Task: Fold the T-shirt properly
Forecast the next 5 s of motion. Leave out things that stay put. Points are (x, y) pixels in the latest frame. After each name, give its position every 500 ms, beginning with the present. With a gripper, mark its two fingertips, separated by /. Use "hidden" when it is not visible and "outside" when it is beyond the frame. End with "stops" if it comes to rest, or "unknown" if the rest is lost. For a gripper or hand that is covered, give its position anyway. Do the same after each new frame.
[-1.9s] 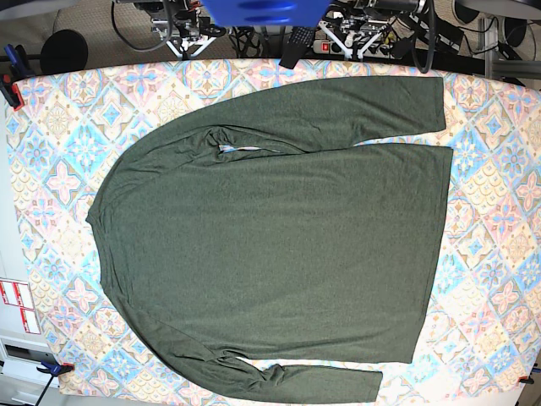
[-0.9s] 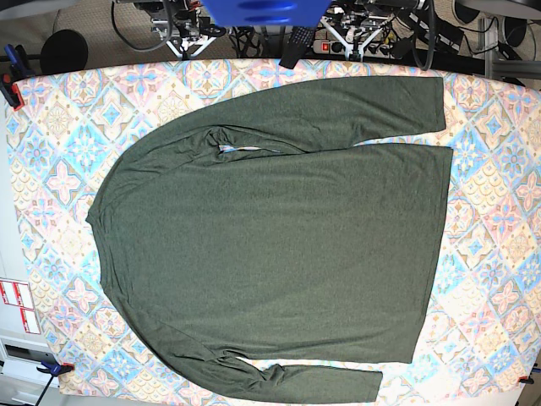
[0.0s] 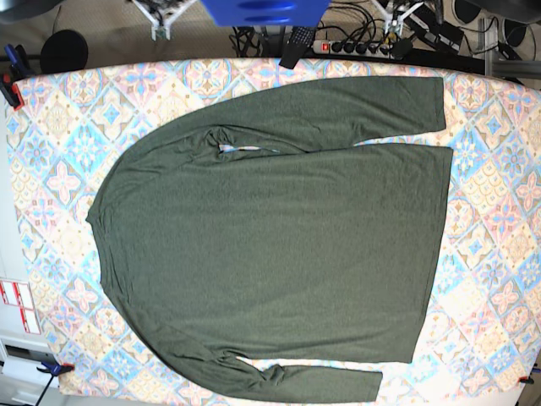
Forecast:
robot's left gripper: (391, 3)/(390, 3) (399, 17)/(398, 17) (417, 46)/(413, 45) (453, 91)/(438, 91) (450, 101)/(428, 103) (445, 92)/(425, 94) (426, 87)/(414, 88) (394, 88)/(392, 88) (397, 85)/(395, 85) (398, 92)/(396, 91) (399, 92)/(397, 91)
robot's right gripper: outside (136, 11)/(135, 11) (127, 44)/(126, 44) (125, 59)/(124, 59) (125, 66)/(124, 66) (125, 72)/(124, 72) (125, 72)/(124, 72) (124, 84)/(123, 84) (131, 131)/(119, 129) (140, 154)/(129, 148) (139, 161)/(128, 155)

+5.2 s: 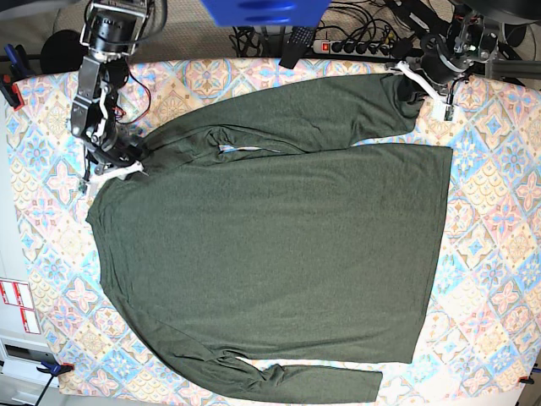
dark green long-sleeved T-shirt: (274, 241) (274, 241) (270, 255) (269, 268) (270, 269) (270, 268) (270, 268) (269, 268) (267, 273) (263, 286) (264, 292)
robot's left gripper: (399, 91)/(397, 91) (408, 98)/(407, 98) (427, 146)/(425, 146) (447, 196)/(445, 196) (437, 181)/(435, 181) (431, 163)/(415, 164) (444, 149)/(425, 152) (427, 159)/(408, 162) (420, 167)/(419, 167) (442, 229)/(441, 229) (436, 253)/(435, 253)
robot's right gripper: (138, 167)/(128, 160) (134, 163)/(133, 162) (116, 181)/(116, 180) (114, 205)/(113, 204) (115, 202)/(114, 201) (115, 201)/(114, 201) (115, 201)/(114, 200) (115, 201)/(114, 200) (114, 202)/(113, 201) (117, 212)/(116, 212) (121, 243)/(121, 242)

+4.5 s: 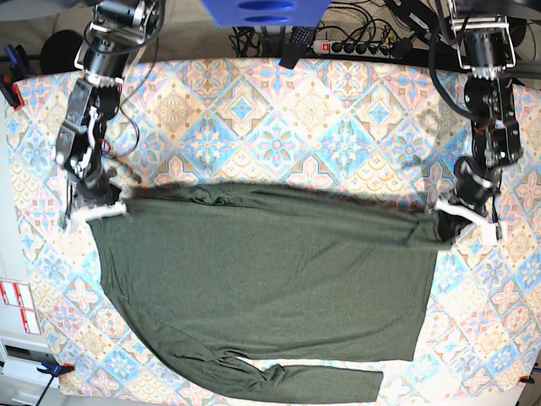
dark green long-sleeved T-shirt: (263, 286) (264, 292) (264, 299) (265, 301) (265, 301) (265, 301) (265, 301) (265, 301) (265, 300) (265, 300) (264, 296)
robot's left gripper: (442, 229)/(441, 229) (436, 253)/(435, 253) (421, 264)/(420, 265) (421, 262)/(417, 264) (438, 232)/(419, 239) (435, 220)/(417, 229) (422, 226)/(405, 236) (400, 233)/(399, 234) stops
robot's right gripper: (117, 212)/(116, 212) (121, 243)/(121, 242) (127, 232)/(126, 232) (133, 241)/(128, 236) (121, 231)/(113, 223) (118, 229)/(109, 221) (118, 229)/(109, 221) (114, 224)/(106, 216) (110, 205)/(99, 189) (113, 225)/(102, 208) (125, 235)/(115, 218)

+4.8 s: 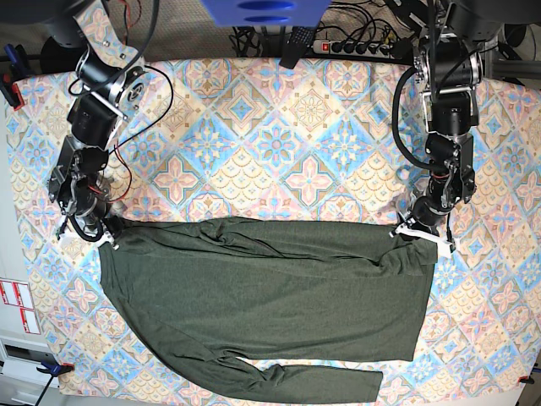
dark green long-sleeved T-shirt: (265, 300) (264, 289) (263, 277) (263, 250) (264, 218) (263, 196) (263, 190) (263, 184) stops
robot's left gripper: (401, 230)/(400, 230) (401, 230)/(400, 230) (415, 223)/(414, 224) (425, 179)/(424, 179) (435, 136)/(433, 136) (434, 112)/(433, 112) (434, 103)/(432, 103) (434, 94)/(433, 94) (439, 87)/(428, 87) (452, 104)/(429, 103) (451, 106)/(429, 105)
robot's right gripper: (123, 231)/(113, 214) (123, 227)/(122, 225) (105, 200)/(104, 199) (105, 170)/(104, 168) (96, 141)/(95, 140) (91, 113)/(90, 112) (94, 105)/(93, 104) (100, 95)/(99, 94) (102, 96)/(97, 90) (87, 88)/(82, 82) (90, 90)/(81, 77)

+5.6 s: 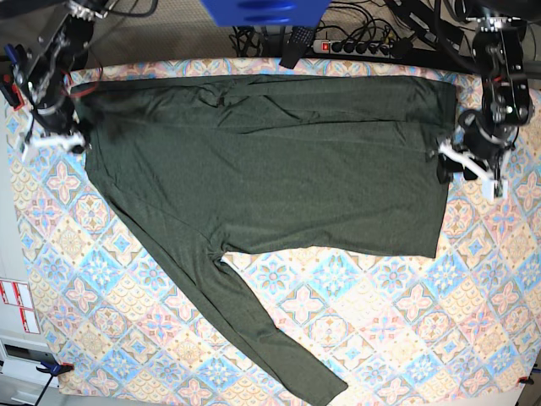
robot's left gripper: (458, 169)/(436, 171) (469, 221)/(450, 228) (450, 236)/(431, 243) (429, 233)/(410, 239) (440, 230)/(421, 236) (437, 229)/(418, 235) (415, 230)/(411, 231) (404, 222)/(403, 223) (412, 209)/(411, 209) (425, 203)/(423, 204) (425, 204)/(424, 204)
robot's right gripper: (91, 144)/(81, 132) (111, 194)/(96, 186) (132, 205)/(114, 200) (134, 211)/(116, 207) (135, 209)/(117, 205) (135, 210)/(117, 206) (135, 209)/(117, 205) (143, 216)/(125, 217) (137, 219)/(116, 221) (134, 213)/(112, 215) (136, 212)/(134, 212)

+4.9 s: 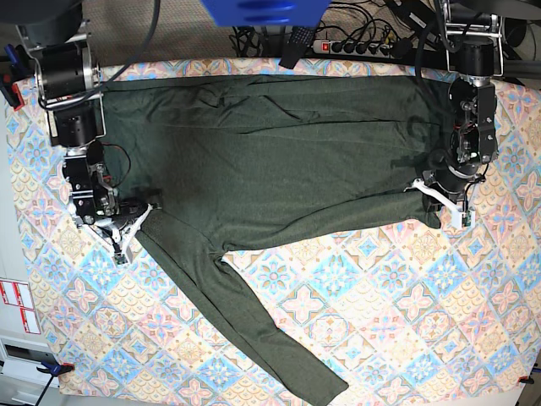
dark green long-sleeved T-shirt: (260, 175) (260, 172) (262, 165) (263, 155) (262, 148) (262, 145) stops
robot's left gripper: (425, 204)/(423, 204) (432, 205)/(430, 205) (444, 192)/(442, 192) (463, 179)/(461, 179) (464, 165)/(462, 165) (456, 149)/(454, 149) (452, 131)/(450, 131) (456, 147)/(436, 144) (452, 170)/(425, 168) (439, 172)/(412, 170) (439, 172)/(411, 169)
robot's right gripper: (137, 211)/(134, 212) (123, 210)/(122, 211) (138, 184)/(136, 184) (121, 158)/(119, 159) (113, 127)/(111, 128) (111, 113)/(109, 113) (112, 102)/(103, 105) (123, 144)/(108, 148) (162, 195)/(148, 199) (184, 215)/(170, 219) (178, 214)/(164, 217)

